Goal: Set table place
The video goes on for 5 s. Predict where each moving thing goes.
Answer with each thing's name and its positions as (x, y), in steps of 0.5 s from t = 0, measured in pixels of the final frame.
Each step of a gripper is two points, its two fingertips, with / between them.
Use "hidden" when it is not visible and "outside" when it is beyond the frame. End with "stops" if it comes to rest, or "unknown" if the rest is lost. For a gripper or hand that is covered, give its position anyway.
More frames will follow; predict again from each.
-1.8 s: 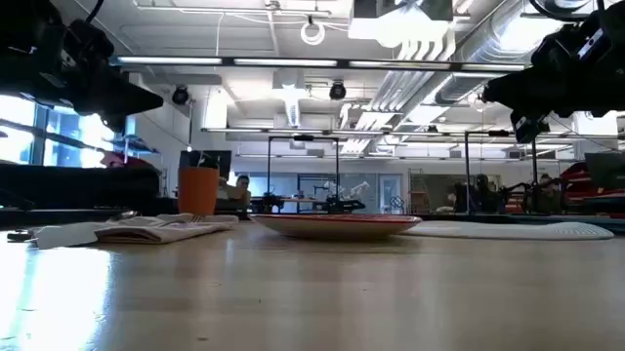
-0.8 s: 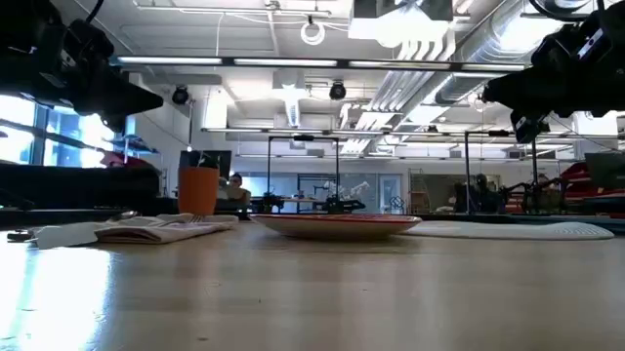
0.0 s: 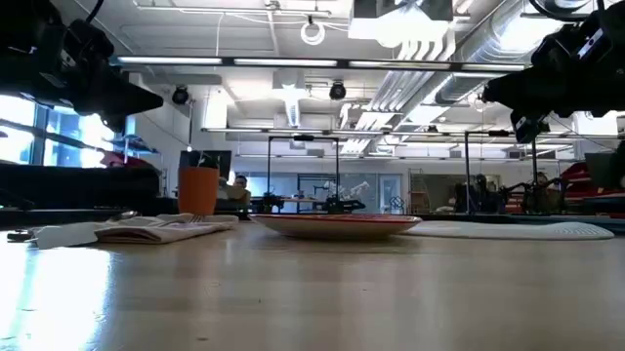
metal fork: (180, 222) (180, 222) (180, 222) (180, 222) (178, 223) (178, 223) (178, 222) (176, 208) (112, 169) (39, 198) (42, 211)
left gripper: (162, 101)/(159, 98) (166, 80)/(162, 76) (181, 128)/(183, 123) (184, 187)/(197, 179) (186, 227)/(192, 220) (188, 226)/(195, 222) (188, 226)/(195, 223) (203, 214)/(210, 210) (129, 170)/(136, 167) (80, 198)/(90, 196) (71, 209)/(97, 205)

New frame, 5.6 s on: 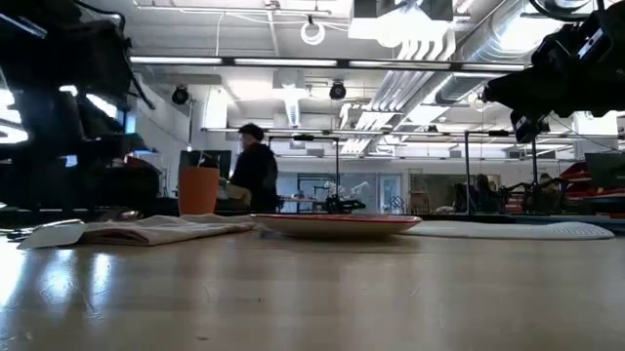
red patterned plate: (335, 225) (335, 225) (335, 225) (335, 225) (335, 225) (335, 225) (335, 225) (335, 225) (326, 225) (293, 226) (292, 226)
left gripper: (61, 223)/(106, 216) (205, 176)/(232, 169) (325, 144)/(337, 138) (341, 174)/(355, 169) (352, 191)/(366, 186) (355, 188)/(369, 184) (362, 190)/(374, 185) (370, 192)/(382, 187) (373, 221)/(384, 216) (386, 223)/(395, 216) (398, 228)/(404, 224)
right gripper: (481, 98)/(484, 94) (481, 98)/(484, 94) (481, 96)/(484, 92) (478, 82)/(479, 86) (474, 89)/(478, 97) (472, 145)/(488, 149) (470, 201)/(490, 201) (466, 216)/(487, 215) (460, 219)/(479, 219) (459, 220)/(475, 220) (468, 219)/(474, 214)

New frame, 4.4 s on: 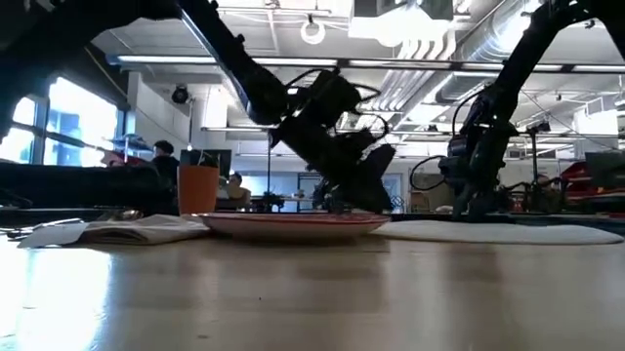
round white woven placemat: (494, 232) (494, 230) (491, 220) (490, 216) (489, 217) (488, 217) (491, 212) (491, 214) (490, 225) (492, 230) (494, 229)
left gripper: (383, 221)/(393, 214) (397, 228)/(404, 224) (398, 228)/(405, 224) (399, 228)/(405, 224) (399, 228)/(406, 224) (399, 228)/(406, 224) (399, 228)/(406, 224) (399, 228)/(406, 224) (400, 228)/(407, 224) (401, 228)/(408, 224) (405, 228)/(412, 225)
right gripper: (456, 219)/(475, 220) (470, 222)/(475, 218) (463, 203)/(469, 199) (460, 194)/(466, 191) (457, 192)/(466, 191) (455, 189)/(465, 190) (446, 183)/(455, 183) (444, 193)/(452, 189) (461, 219)/(466, 214) stops

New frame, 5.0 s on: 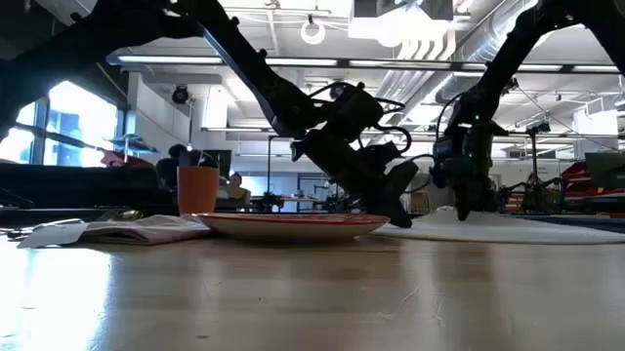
folded white cloth napkin: (146, 230) (146, 230) (146, 230) (146, 230) (146, 230) (146, 230) (146, 230) (146, 230) (144, 230) (136, 229) (124, 229)
red patterned plate: (292, 226) (292, 226) (292, 226) (292, 226) (292, 226) (292, 226) (292, 226) (291, 226) (283, 226) (264, 226) (241, 227)
round white woven placemat: (494, 229) (488, 221) (480, 189) (472, 157) (475, 132) (523, 132) (549, 153) (542, 207) (532, 238) (520, 238) (499, 232)
left gripper: (405, 228)/(412, 225) (400, 228)/(406, 224) (360, 196)/(365, 192) (320, 163)/(325, 159) (283, 136)/(287, 132) (255, 131)/(259, 126) (238, 126)/(243, 121) (236, 122)/(241, 117) stops
right gripper: (461, 221)/(467, 216) (457, 215)/(463, 210) (458, 161)/(464, 156) (459, 107)/(466, 102) (460, 63)/(467, 59) outside outside outside (550, 184)/(557, 178) (479, 208)/(485, 202) (411, 222)/(417, 216)

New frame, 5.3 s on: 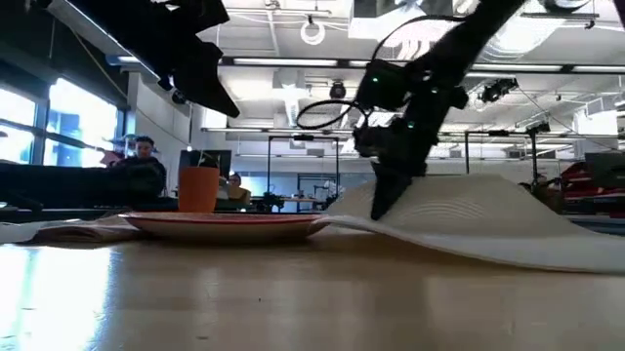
red patterned plate: (225, 227) (222, 227) (222, 227) (222, 227) (209, 227) (207, 227) (222, 216) (238, 206) (275, 182) (398, 107) (409, 101)
round white woven placemat: (478, 225) (459, 222) (474, 242) (474, 242) (474, 242) (474, 242) (472, 242) (470, 242) (468, 242) (467, 242) (433, 239)
left gripper: (235, 118)/(240, 113) (228, 123)/(233, 118) (160, 152)/(169, 147) (102, 202)/(113, 199) (119, 219)/(133, 216) (110, 216)/(123, 214) (110, 214)/(123, 210) (110, 211)/(123, 207) (139, 198)/(152, 194) (287, 146)/(296, 138) (319, 211)/(326, 206)
right gripper: (374, 220)/(380, 214) (338, 204)/(344, 200) (322, 158)/(334, 174) (308, 179)/(324, 207) (286, 196)/(309, 218) (290, 203)/(307, 229) (296, 192)/(309, 212) (301, 182)/(312, 194) (327, 163)/(336, 170) (435, 109)/(441, 118) (447, 105)/(454, 112)

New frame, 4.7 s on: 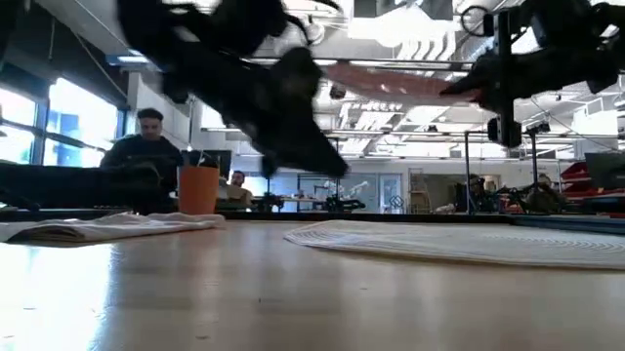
red patterned plate: (405, 85) (412, 112) (376, 152) (341, 191) (331, 208) (346, 212) (348, 215) (340, 218) stops
round white woven placemat: (467, 242) (410, 238) (384, 235) (358, 231) (354, 230) (373, 230) (375, 230) (363, 230) (356, 230) stops
left gripper: (340, 178)/(348, 171) (306, 232)/(311, 229) (274, 188)/(280, 185) (242, 144)/(248, 141) (222, 123)/(228, 120) (218, 121)/(223, 117) (210, 111)/(215, 108) (198, 95)/(202, 92) (191, 97)/(196, 94) (192, 125)/(199, 121) (196, 177)/(205, 175)
right gripper: (439, 94)/(446, 101) (452, 112)/(459, 119) (416, 149)/(424, 155) (381, 186)/(389, 191) (371, 203)/(379, 208) (383, 199)/(394, 213) (397, 204)/(409, 218) (410, 218)/(421, 224) (399, 189)/(409, 192) (355, 96)/(361, 100) (358, 85)/(366, 91)

